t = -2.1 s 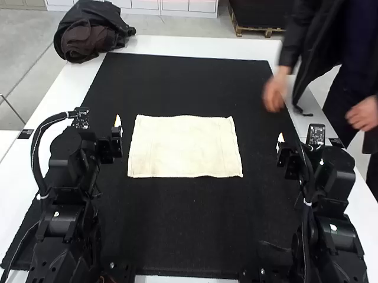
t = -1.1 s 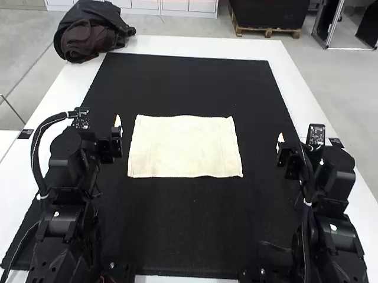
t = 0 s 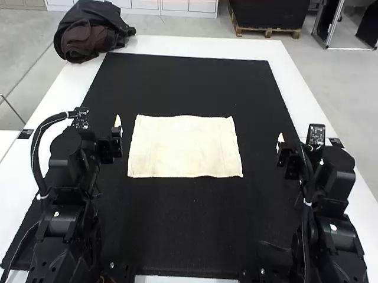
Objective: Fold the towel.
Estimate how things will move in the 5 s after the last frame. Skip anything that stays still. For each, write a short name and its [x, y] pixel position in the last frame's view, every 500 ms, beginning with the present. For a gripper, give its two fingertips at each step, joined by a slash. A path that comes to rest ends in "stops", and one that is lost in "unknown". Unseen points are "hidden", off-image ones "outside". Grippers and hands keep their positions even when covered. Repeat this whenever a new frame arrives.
robot's left gripper: [87, 121]/[118, 118] [87, 121]/[118, 118] [87, 121]/[118, 118] [87, 120]/[118, 118] [77, 95]/[111, 96] [67, 35]/[105, 39] [98, 89]/[125, 91] [109, 115]/[133, 115] [117, 127]/[139, 126] [119, 126]/[140, 125] [120, 126]/[141, 126]
robot's right gripper: [283, 134]/[314, 133] [283, 134]/[314, 133] [283, 134]/[314, 133] [283, 134]/[314, 133] [292, 107]/[326, 104] [298, 44]/[335, 37] [277, 76]/[302, 77] [258, 117]/[280, 117] [240, 120]/[260, 118] [236, 123]/[255, 122] [229, 128]/[248, 125]

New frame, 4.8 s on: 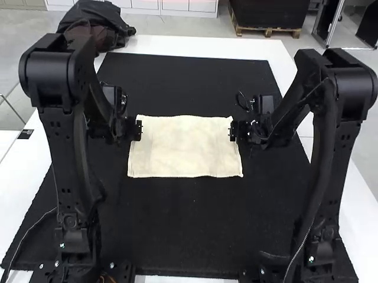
cream towel: [185, 146] [185, 146] [185, 146] [185, 146] [185, 146] [183, 146] [182, 146] [182, 146] [181, 147] [180, 152] [180, 156]
robot's left gripper: [120, 127]/[141, 127] [121, 127]/[142, 127] [122, 127]/[142, 127] [123, 130]/[142, 131] [138, 130]/[138, 130] [132, 121]/[132, 121] [131, 113]/[131, 113] [129, 117]/[129, 117] [127, 122]/[127, 122] [126, 129]/[126, 129] [125, 141]/[125, 141]
robot's right gripper: [230, 128]/[249, 126] [228, 126]/[247, 123] [225, 126]/[243, 123] [223, 129]/[241, 126] [230, 127]/[230, 127] [232, 124]/[233, 124] [235, 115]/[235, 115] [237, 122]/[237, 122] [239, 126]/[239, 126] [240, 136]/[240, 136] [241, 150]/[241, 150]

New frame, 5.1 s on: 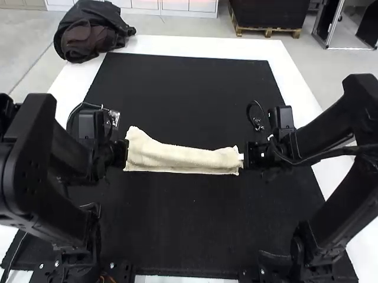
cream towel: [180, 157] [181, 161] [181, 161] [179, 161] [179, 161] [179, 160] [180, 160] [182, 157] [174, 158] [168, 158] [161, 157]
robot's left gripper: [124, 143]/[124, 143] [107, 138]/[123, 143] [97, 127]/[123, 134] [95, 119]/[122, 124] [94, 117]/[121, 122] [93, 116]/[121, 122] [93, 116]/[121, 122] [93, 116]/[121, 122] [93, 116]/[121, 122] [92, 117]/[120, 122] [80, 117]/[110, 120]
robot's right gripper: [241, 153]/[241, 153] [235, 155]/[251, 152] [235, 154]/[252, 150] [230, 154]/[248, 149] [227, 156]/[244, 151] [232, 154]/[236, 153] [234, 153]/[234, 153] [236, 134]/[236, 134] [207, 130]/[207, 130] [185, 128]/[185, 128] [162, 130]/[162, 130]

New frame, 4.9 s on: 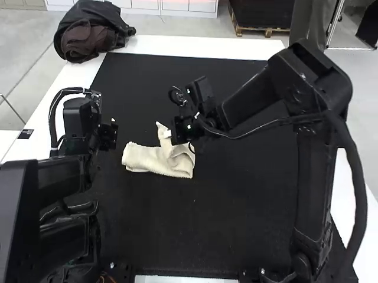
cream towel: [162, 157] [156, 155] [153, 156] stops
robot's left gripper: [84, 116]/[113, 120] [70, 119]/[100, 120] [67, 120]/[98, 121] [67, 119]/[98, 119] [67, 119]/[98, 119] [67, 119]/[98, 119] [67, 119]/[98, 119] [65, 115]/[96, 115] [62, 100]/[94, 100] [61, 78]/[94, 77] [69, 60]/[102, 59]
robot's right gripper: [166, 131]/[166, 131] [148, 130]/[148, 130] [135, 134]/[143, 131] [135, 121]/[144, 118] [152, 120]/[152, 120] [148, 131]/[148, 131] [145, 141]/[145, 141] [142, 157]/[142, 157] [144, 136]/[144, 136] [168, 73]/[168, 73] [213, 20]/[229, 26]

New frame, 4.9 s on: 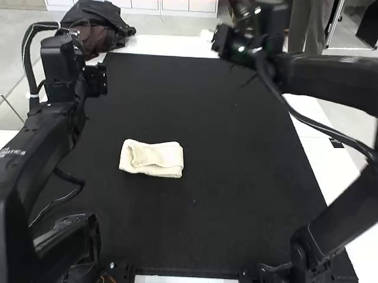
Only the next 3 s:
robot's left gripper: [68, 63]/[100, 62] [64, 40]/[101, 39] [29, 13]/[78, 10] [24, 21]/[73, 15] [62, 70]/[102, 73] [67, 113]/[102, 110] [70, 117]/[104, 114]
robot's right gripper: [204, 29]/[214, 31] outside/[271, 7] outside outside [334, 73]/[375, 87] [300, 129]/[332, 138] [298, 129]/[329, 139]

